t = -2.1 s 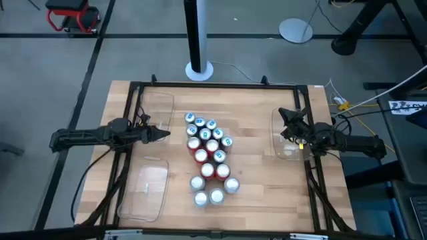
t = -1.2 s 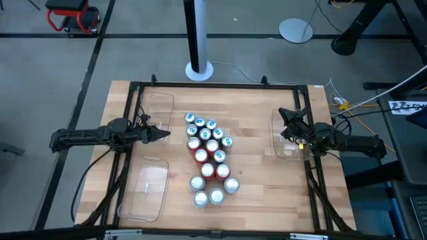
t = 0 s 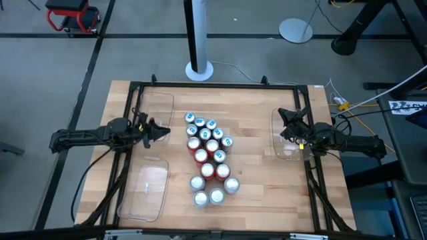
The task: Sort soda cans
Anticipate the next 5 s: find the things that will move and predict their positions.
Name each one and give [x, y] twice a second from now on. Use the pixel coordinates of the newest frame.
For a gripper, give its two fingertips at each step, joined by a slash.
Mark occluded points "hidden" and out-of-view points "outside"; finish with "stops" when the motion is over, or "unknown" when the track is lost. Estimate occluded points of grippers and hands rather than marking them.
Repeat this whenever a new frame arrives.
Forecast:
slim silver can with blue tab: [226, 144] [226, 144] [226, 144] [226, 144] [226, 144] [226, 144] [226, 144] [226, 144] [228, 144] [231, 146] [235, 145]
robot's left gripper: [171, 130]/[170, 131] [169, 127]/[170, 129] [166, 121]/[167, 123] [162, 116]/[163, 118] [166, 122]/[166, 124] stops
robot's right gripper: [278, 110]/[279, 109] [273, 116]/[274, 115] [268, 123]/[268, 122] [244, 115]/[244, 113] [225, 119]/[223, 114] [236, 137]/[226, 129] [235, 143]/[223, 138] [232, 145]/[220, 139] [234, 148]/[221, 142] [246, 150]/[234, 145] [243, 149]/[234, 145]

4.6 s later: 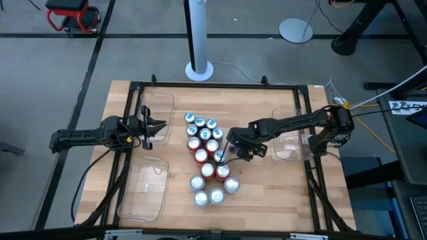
slim silver can with blue tab: [232, 146] [236, 145] [238, 145] hidden hidden hidden hidden [265, 121] [260, 115] stops
clear plastic container: [290, 134] [290, 134] [290, 134] [289, 133] [285, 133] [283, 138] [279, 136] [275, 133] [273, 132] stops
robot's right gripper: [245, 150]/[235, 145] [244, 149]/[234, 145] [253, 142]/[245, 136] [277, 116]/[272, 107] [284, 116]/[279, 107] [285, 121]/[281, 111] [285, 129]/[281, 120] [268, 125]/[262, 117] [268, 121]/[264, 112] [262, 121]/[258, 112] [265, 118]/[260, 106]

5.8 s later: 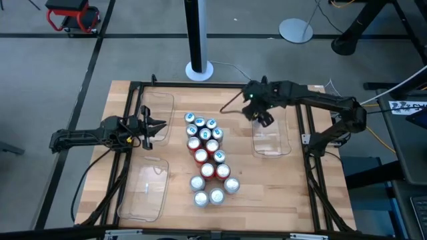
robot's right gripper: [251, 115]/[243, 103] [230, 125]/[220, 111] [226, 139]/[215, 128] [228, 165]/[214, 160] [228, 159]/[214, 154] [226, 159]/[212, 154] [225, 160]/[211, 156] [226, 161]/[213, 157] [230, 158]/[219, 155] [234, 156]/[224, 153] [239, 148]/[229, 143]

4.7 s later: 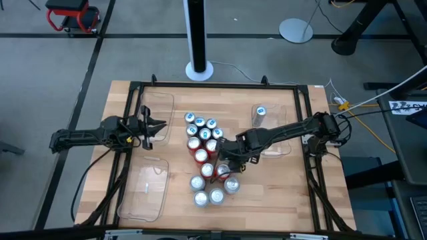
slim silver can with blue tab: [225, 158] hidden hidden hidden [273, 116] [272, 115] stops
robot's right gripper: [237, 154]/[226, 150] [245, 141]/[236, 136] [269, 126]/[262, 117] [282, 119]/[277, 109] [278, 116]/[275, 106] [278, 117]/[275, 105] [276, 112]/[273, 99] [268, 110]/[265, 96] [243, 126]/[237, 112] [228, 136]/[220, 126] [223, 138]/[213, 129]

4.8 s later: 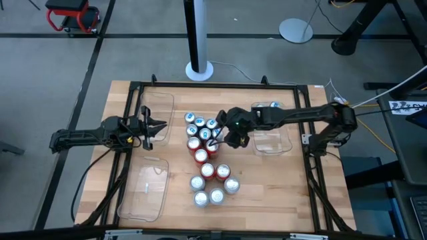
robot's right gripper: [224, 138]/[214, 128] [222, 140]/[212, 132] [222, 141]/[211, 133] [222, 141]/[211, 133] [228, 142]/[217, 134] [226, 141]/[215, 133] [225, 142]/[216, 136] [229, 139]/[221, 133] [250, 132]/[242, 124] [270, 127]/[264, 117] [279, 129]/[273, 120]

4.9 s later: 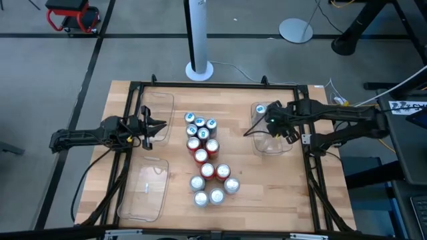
robot's right gripper: [279, 129]/[273, 119] [275, 131]/[270, 122] [278, 130]/[271, 118] [279, 129]/[272, 116] [263, 119]/[258, 104] [232, 124]/[227, 110] [220, 128]/[215, 114] [214, 130]/[210, 115] [212, 131]/[208, 117] [210, 133]/[205, 119] [208, 132]/[204, 121]

